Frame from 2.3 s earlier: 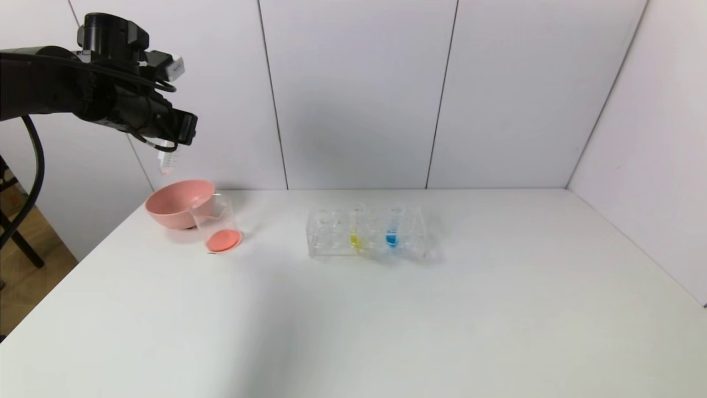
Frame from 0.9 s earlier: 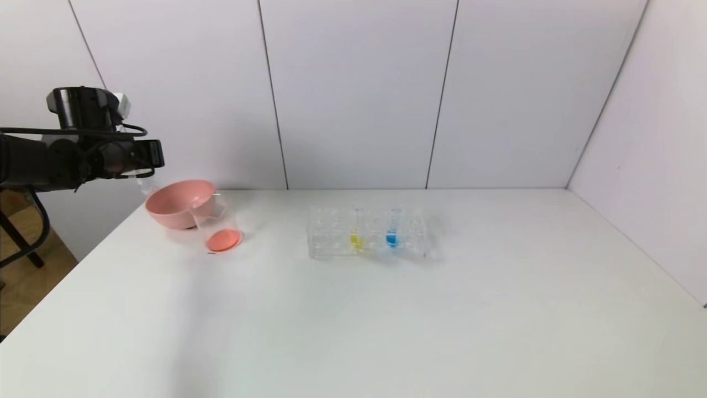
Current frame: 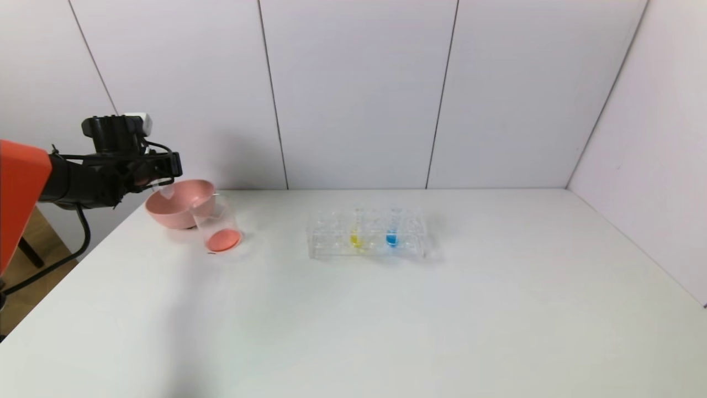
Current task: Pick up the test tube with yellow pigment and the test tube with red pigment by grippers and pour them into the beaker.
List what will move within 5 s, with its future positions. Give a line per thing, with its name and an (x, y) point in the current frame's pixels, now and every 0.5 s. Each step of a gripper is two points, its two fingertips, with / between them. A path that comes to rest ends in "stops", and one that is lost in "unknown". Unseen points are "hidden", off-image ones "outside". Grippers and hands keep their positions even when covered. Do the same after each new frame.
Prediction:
clear test tube with red residue: (162, 175) (169, 182) (188, 197) (191, 201) (191, 201) (191, 201) (191, 201) hidden hidden (191, 201) (191, 201)
robot's left gripper: (162, 161)/(173, 160) (163, 165)/(178, 164) (148, 162)/(189, 159) (140, 149)/(185, 145) (136, 134)/(186, 129) (148, 135)/(204, 132) (166, 166)/(226, 169) (203, 185)/(263, 199) (263, 186)/(316, 198) (304, 193)/(353, 205) (321, 204)/(367, 216)

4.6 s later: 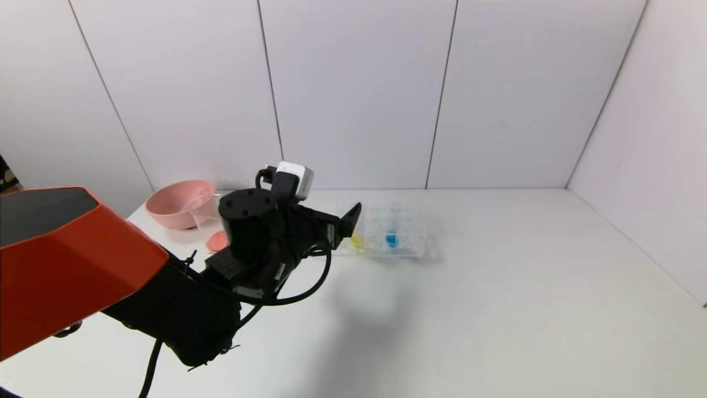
test tube with yellow pigment: (357, 227) (357, 227) (357, 227) (357, 227) (357, 227) (357, 227) (357, 227) (358, 225) (357, 217) (357, 208) (358, 199)
robot's left gripper: (309, 195)/(358, 208) (323, 206)/(368, 218) (324, 209)/(369, 219) (330, 207)/(375, 216) (333, 208)/(379, 215) (334, 212)/(379, 219) (348, 215)/(365, 218) (351, 213)/(362, 215) (351, 208)/(362, 210) (353, 193)/(364, 195) (354, 183)/(365, 185)

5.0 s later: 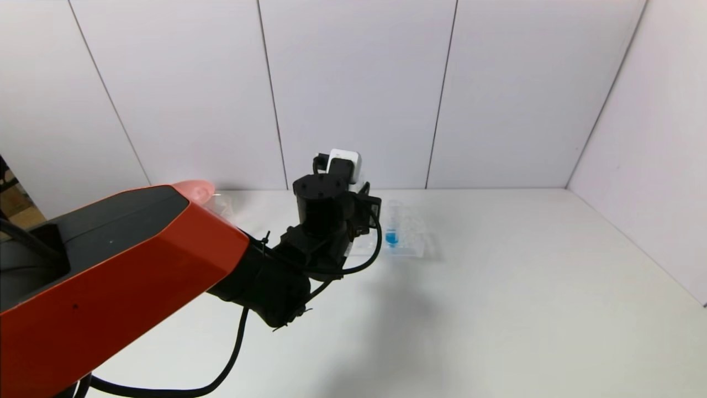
test tube with yellow pigment: (358, 199) (345, 183) (307, 152) (256, 125) (224, 122) (191, 118) (169, 121) (163, 133) (159, 143) (164, 143) (170, 144)
robot's left gripper: (354, 183)/(365, 185) (342, 164)/(354, 166) (303, 131)/(316, 133) (249, 102)/(263, 103) (201, 101)/(215, 102) (169, 103)/(183, 104) (157, 107)/(170, 108) (157, 121)/(168, 122) (152, 131)/(162, 133) (159, 127)/(168, 129) (170, 136)/(178, 138)

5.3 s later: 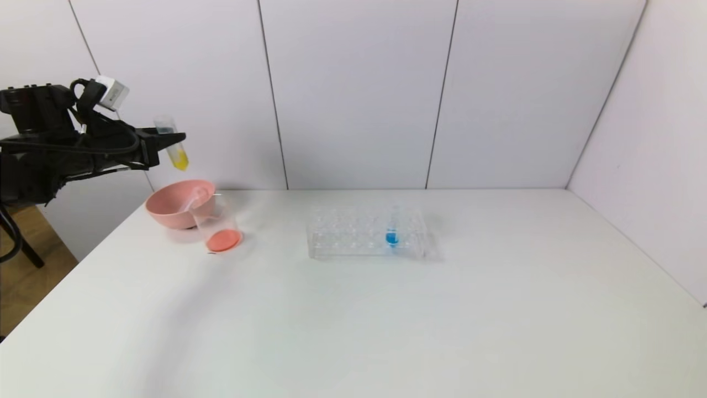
test tube with yellow pigment: (172, 144) (165, 150) (154, 157) (148, 162) (148, 167) (147, 173) (146, 182) (146, 187) (148, 188) (151, 188) (155, 191)
robot's left gripper: (171, 132)/(179, 135) (166, 141)/(173, 146) (159, 146)/(164, 154) (157, 154)/(160, 163) (157, 158)/(159, 168) (156, 165)/(158, 175) (154, 173)/(155, 183) (157, 181)/(158, 190) (159, 180)/(160, 190) (162, 181)/(163, 191) (167, 185)/(168, 195)

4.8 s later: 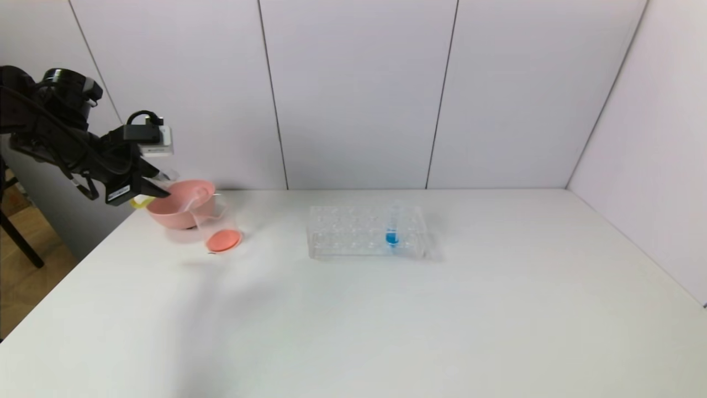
test tube with yellow pigment: (154, 189) (158, 194) (162, 198) (168, 197) (172, 197) stops
robot's left gripper: (165, 182)/(166, 192) (168, 187)/(169, 197) (171, 190)/(171, 200) (173, 192)/(172, 202) (176, 192)/(175, 202) (175, 193)/(174, 203) (178, 195)/(176, 205) stops

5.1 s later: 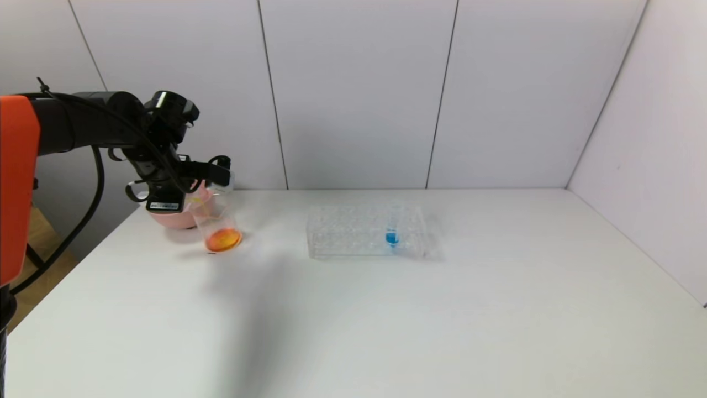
test tube with yellow pigment: (176, 193) (176, 193) (176, 193) (175, 190) (175, 177) (165, 156) (161, 136) (162, 141) (164, 161) (165, 176) (172, 186)
robot's left gripper: (181, 193)/(179, 203) (181, 192)/(179, 202) (181, 192)/(179, 202) (181, 192)/(179, 202) (180, 184)/(181, 195) (171, 148)/(179, 157) (152, 128)/(165, 130) (161, 136)/(173, 136) (166, 157)/(177, 156) (159, 169)/(170, 169) (151, 171)/(176, 170)

